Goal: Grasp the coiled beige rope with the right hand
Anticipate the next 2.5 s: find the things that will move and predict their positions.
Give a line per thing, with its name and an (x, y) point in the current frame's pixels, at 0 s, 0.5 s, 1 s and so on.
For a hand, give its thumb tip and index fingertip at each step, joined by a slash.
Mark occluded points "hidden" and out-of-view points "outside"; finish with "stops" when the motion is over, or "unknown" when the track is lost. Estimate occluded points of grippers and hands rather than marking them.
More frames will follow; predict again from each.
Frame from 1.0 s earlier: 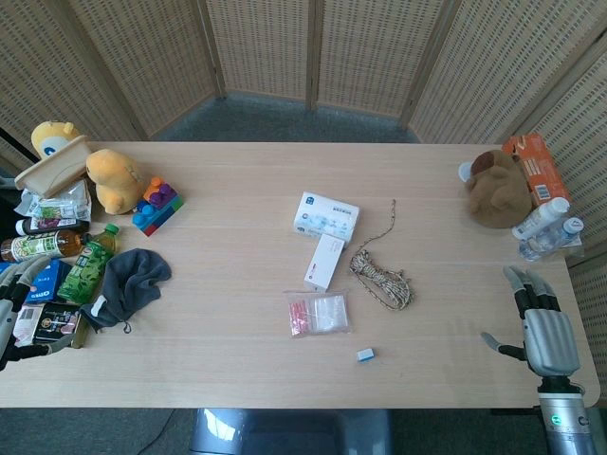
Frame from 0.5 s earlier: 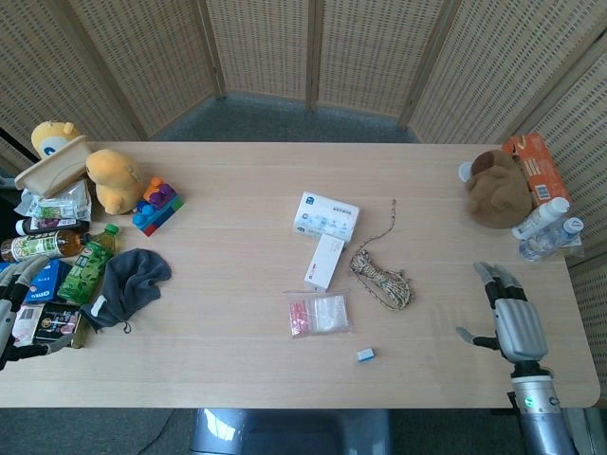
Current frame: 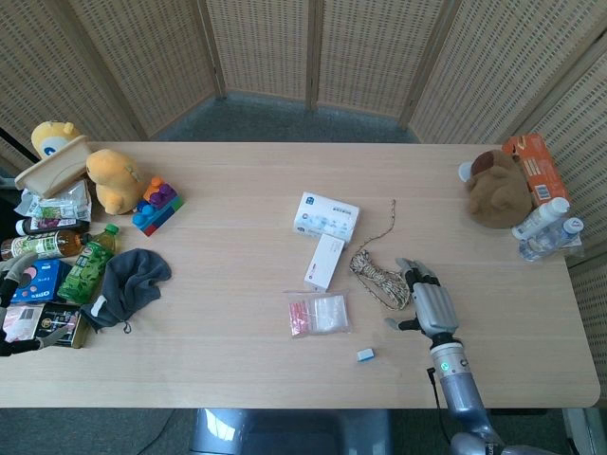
coiled beige rope: (381, 277) (381, 277) (382, 280) (385, 290) (391, 274) (386, 259)
right hand: (385, 319)/(396, 259) (378, 315)/(388, 257) (376, 311)/(384, 261) (387, 305)/(387, 284) (387, 286)/(396, 267) (379, 272)/(389, 252)

